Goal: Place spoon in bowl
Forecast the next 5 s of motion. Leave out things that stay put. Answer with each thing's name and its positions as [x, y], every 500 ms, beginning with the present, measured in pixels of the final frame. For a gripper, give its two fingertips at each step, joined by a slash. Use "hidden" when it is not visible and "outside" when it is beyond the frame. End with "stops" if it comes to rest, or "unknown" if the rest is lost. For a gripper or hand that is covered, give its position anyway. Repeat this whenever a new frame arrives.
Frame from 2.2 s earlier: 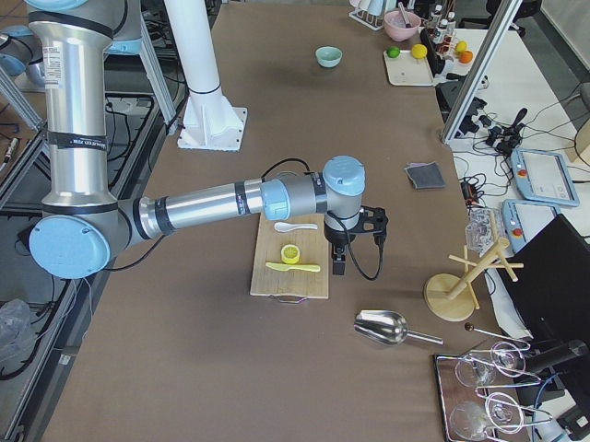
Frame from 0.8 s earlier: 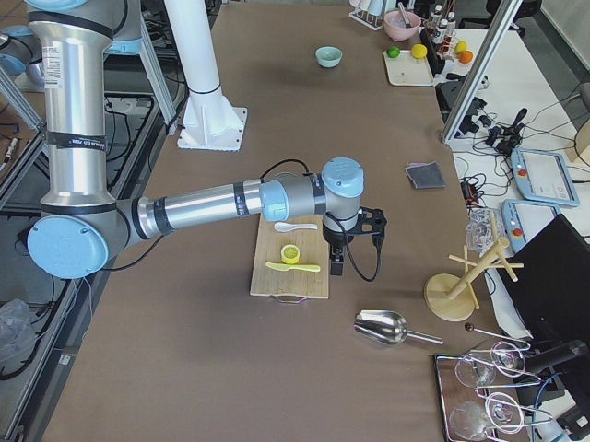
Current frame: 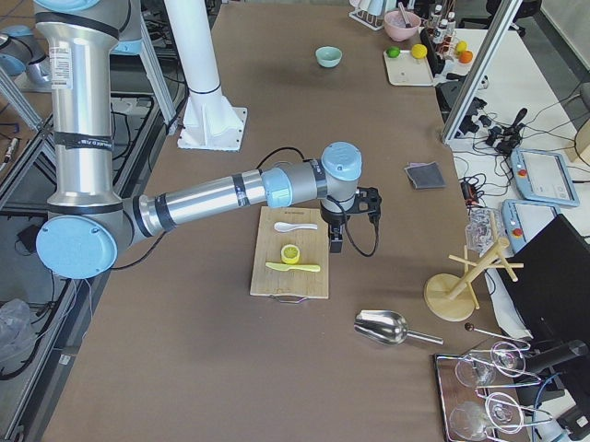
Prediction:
mint green bowl: [328, 57] [328, 57] [328, 57] [328, 57] [328, 57] [328, 57] [331, 58] [333, 60] [330, 83] [318, 104] [311, 113]
left gripper: outside outside outside outside [330, 48]/[330, 44] [332, 53]/[332, 49] [333, 53]/[333, 51] [335, 53]/[335, 52] [330, 75]/[330, 73] [317, 97]/[317, 95] [310, 104]/[310, 103]
right gripper: [336, 252]/[336, 246] [335, 239]/[335, 232] [333, 236]/[333, 230] [331, 235]/[331, 229] [329, 234]/[329, 227] [329, 233]/[329, 227] [325, 229]/[326, 223] [321, 225]/[322, 219] [314, 224]/[315, 219] [310, 229]/[311, 224] [306, 231]/[307, 225]

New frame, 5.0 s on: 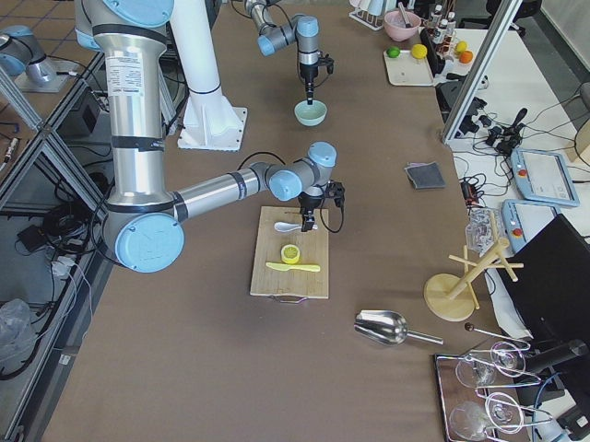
white spoon: [294, 227] [294, 227] [294, 226] [298, 221] [302, 217] [304, 199] [303, 161] [302, 123] [304, 122] [306, 124] [308, 125]
mint green bowl: [311, 113] [306, 116] [303, 119] [303, 121] stops
left gripper: [310, 105]/[310, 103] [306, 108]/[306, 106] [302, 111]/[302, 109] [302, 112]/[302, 110] [301, 113]/[301, 111] [304, 107]/[304, 104] [314, 87]/[314, 83] [324, 67]/[324, 63] stops
right gripper: [306, 231]/[307, 226] [305, 233]/[306, 227] [306, 230]/[306, 226] [309, 225]/[310, 221] [313, 220]/[313, 216] [314, 202]/[314, 199] [311, 164]/[311, 161] [308, 126]/[308, 123] stops

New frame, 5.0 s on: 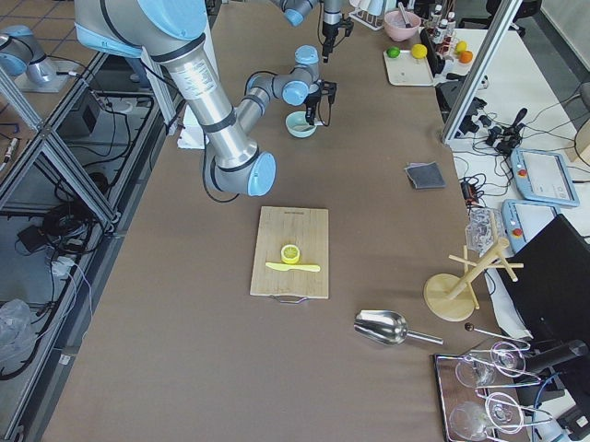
left gripper: [325, 63]/[325, 59] [329, 51]/[329, 47] [332, 39]/[332, 35] [333, 27]/[333, 23] [331, 15]/[331, 12] [330, 8]/[330, 5] outside outside outside outside outside
right gripper: [310, 126]/[310, 122] [328, 156]/[329, 151] [347, 186]/[347, 181] [356, 228]/[356, 222] [358, 278]/[357, 271] [357, 311]/[356, 304] [354, 314]/[353, 306] stops

